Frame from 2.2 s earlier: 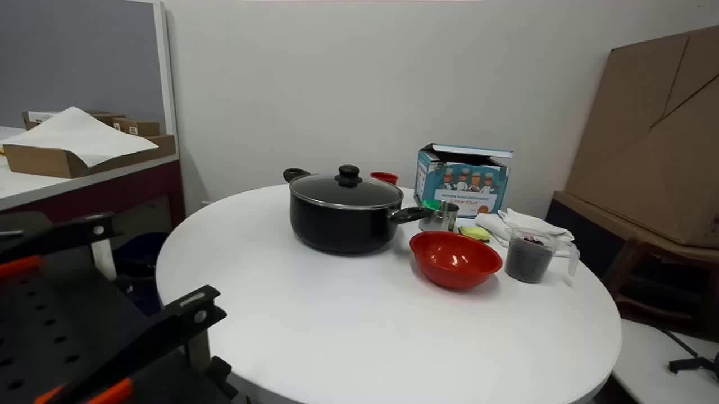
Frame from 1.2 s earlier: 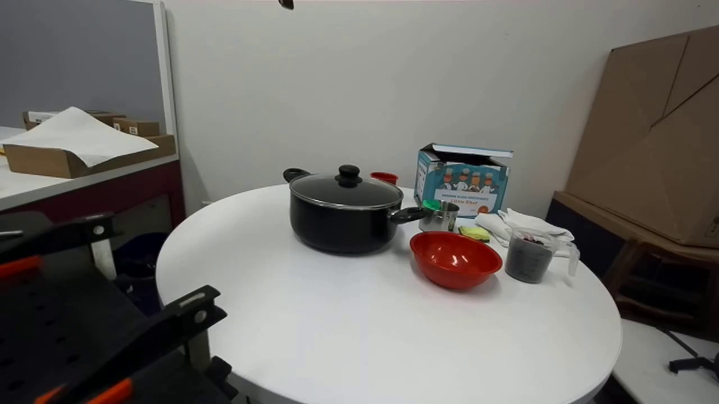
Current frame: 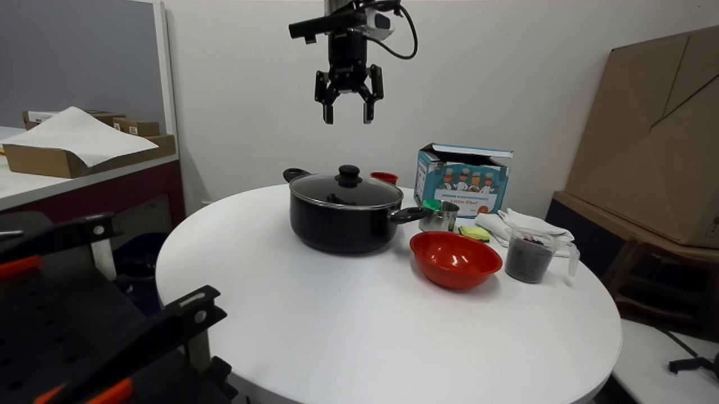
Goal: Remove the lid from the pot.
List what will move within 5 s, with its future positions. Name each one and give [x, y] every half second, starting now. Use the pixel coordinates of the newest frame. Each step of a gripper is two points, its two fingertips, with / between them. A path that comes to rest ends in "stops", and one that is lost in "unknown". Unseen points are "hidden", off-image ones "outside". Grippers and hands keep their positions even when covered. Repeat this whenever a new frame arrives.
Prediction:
glass lid with black knob: [346, 190] [346, 190] [346, 190] [346, 190] [346, 190] [347, 190] [349, 185] [354, 166] [369, 132] [383, 97] [380, 86]
gripper: [368, 125]/[332, 126] [373, 147]/[339, 147] [375, 155]/[340, 156] [370, 166]/[335, 166] [365, 174]/[330, 173] [368, 174]/[334, 173] [361, 176]/[341, 175] [369, 144]/[350, 142] [377, 59]/[357, 59] [394, 40]/[369, 42] [414, 57]/[380, 62]

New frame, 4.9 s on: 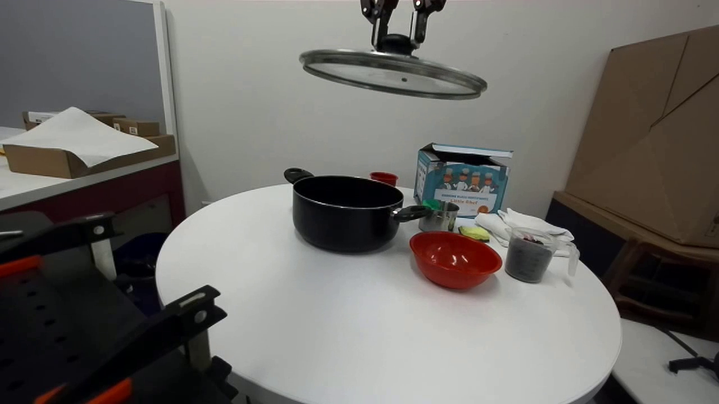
glass lid with black knob: [393, 72] [345, 127] [316, 195] [318, 243] [336, 265] [345, 276] [340, 311] [341, 325] [344, 330] stops
gripper: [416, 48]/[385, 53] [378, 97]/[343, 101] [347, 165]/[313, 165] [348, 215]/[316, 212] [361, 238]/[332, 235] [367, 248]/[340, 245] [359, 280]/[330, 275] [367, 299]/[336, 294] [370, 303]/[332, 297] [371, 257]/[318, 247] [368, 159]/[317, 156]

